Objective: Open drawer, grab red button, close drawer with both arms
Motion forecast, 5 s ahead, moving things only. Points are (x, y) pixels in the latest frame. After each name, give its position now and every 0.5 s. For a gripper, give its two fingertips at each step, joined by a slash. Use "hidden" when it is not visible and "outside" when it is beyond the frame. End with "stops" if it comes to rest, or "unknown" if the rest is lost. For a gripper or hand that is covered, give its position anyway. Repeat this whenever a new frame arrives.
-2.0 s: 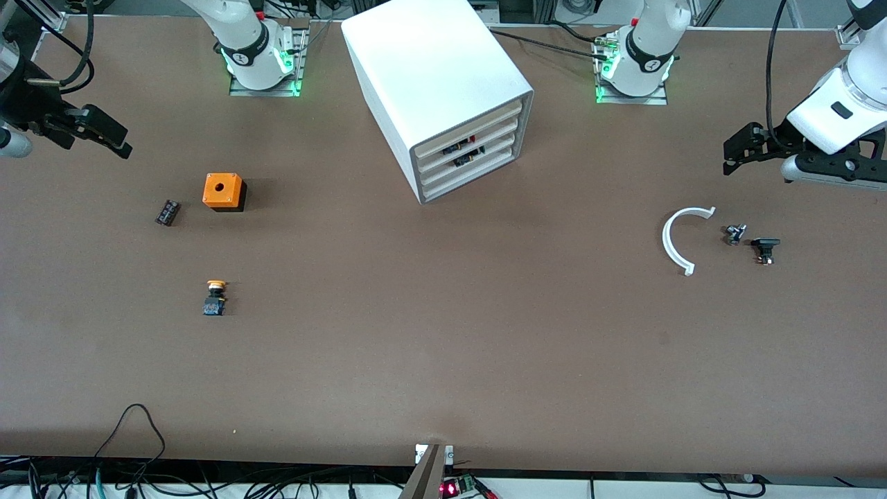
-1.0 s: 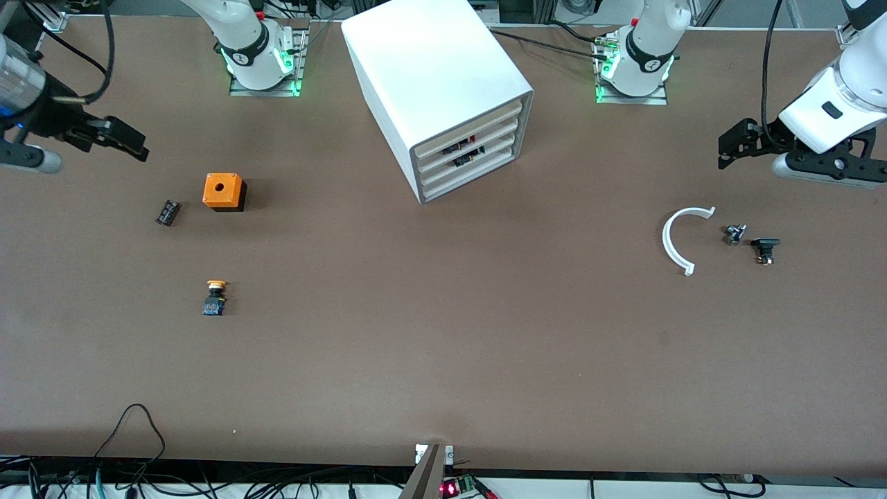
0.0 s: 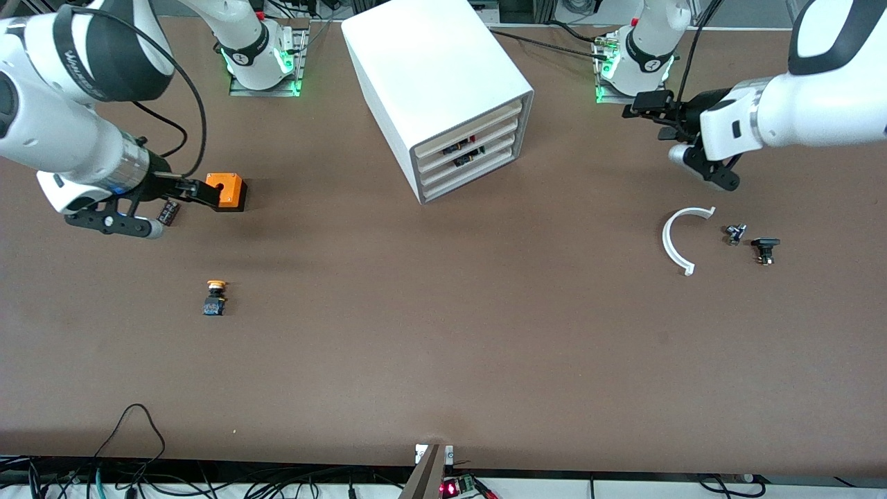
white drawer: (445, 111) (445, 111) (445, 111) (445, 111) (445, 111) (445, 111) (448, 115) (473, 152) (489, 174) (493, 180) (493, 180)
red button: (459, 144) (459, 144) (459, 144) (459, 144) (459, 144) (459, 145) (462, 150) (487, 190) (503, 211) (509, 218) (509, 218)
robot's left gripper: (623, 113)/(655, 133) (561, 139)/(577, 160) (527, 142)/(535, 162) (505, 137)/(508, 150) (493, 132)/(494, 142) (489, 130)/(490, 133) (495, 141)/(495, 144) (520, 177)/(520, 180) (536, 199)/(537, 202) (566, 204)/(574, 222) (609, 200)/(634, 224)
robot's right gripper: (170, 196)/(216, 204) (234, 197)/(276, 215) (246, 202)/(288, 221) (259, 209)/(300, 229) (287, 217)/(325, 242) (316, 224)/(352, 252) (343, 225)/(374, 257) (384, 217)/(413, 251) (430, 205)/(454, 240) (467, 207)/(487, 241) (484, 209)/(503, 241)

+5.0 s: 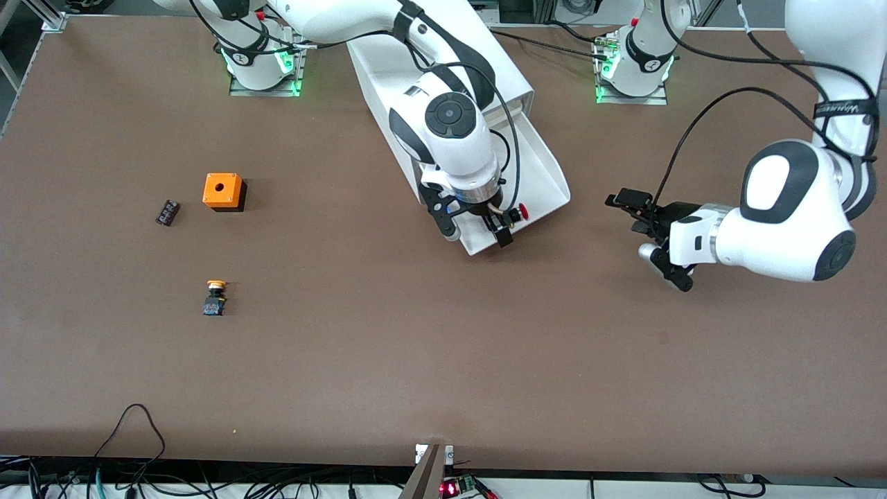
white drawer: (493, 180) (493, 180) (493, 180) (493, 180) (493, 180) (493, 180) (493, 180) (490, 176) (469, 145) (450, 118) (445, 111)
red button: (509, 218) (509, 218) (510, 219) (502, 219) (456, 232) (384, 258) (325, 271) (270, 283) (253, 290) stops
robot's left gripper: (608, 200)/(631, 224) (615, 192)/(654, 208) (603, 203)/(648, 208) (614, 218)/(659, 221) (618, 243)/(661, 237) (556, 261)/(595, 246) (537, 262)/(573, 246) (508, 238)/(543, 223) (481, 208)/(516, 196) (463, 180)/(499, 170) (456, 168)/(492, 159)
robot's right gripper: (483, 209)/(502, 242) (491, 215)/(506, 239) (496, 221)/(504, 235) (488, 221)/(497, 234) (438, 241)/(452, 253) (364, 270)/(382, 278) (308, 287)/(326, 291) (259, 298)/(276, 298) (243, 303)/(258, 303) (244, 302)/(259, 303) (237, 303)/(260, 303)

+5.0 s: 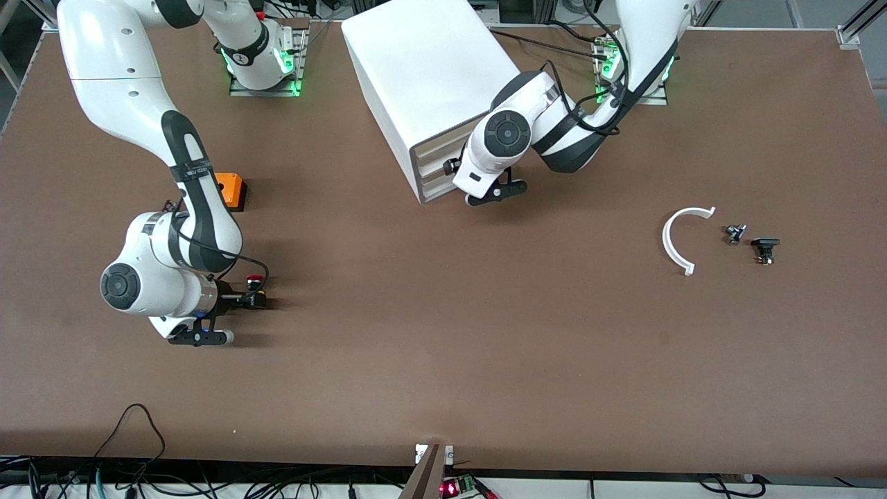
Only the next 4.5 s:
robot's left gripper: (456, 168)/(492, 158) (453, 164)/(488, 154) (477, 178)/(516, 169) (548, 210)/(594, 208) (634, 219)/(685, 226) (727, 192)/(784, 203) (727, 174)/(785, 184) stops
robot's right gripper: (235, 303)/(260, 303) (205, 304)/(244, 303) (176, 282)/(219, 283) (141, 241)/(188, 243) (105, 193)/(157, 196) (92, 162)/(145, 168) (100, 151)/(152, 155) (99, 148)/(152, 152) (102, 147)/(156, 150) (91, 151)/(147, 153)

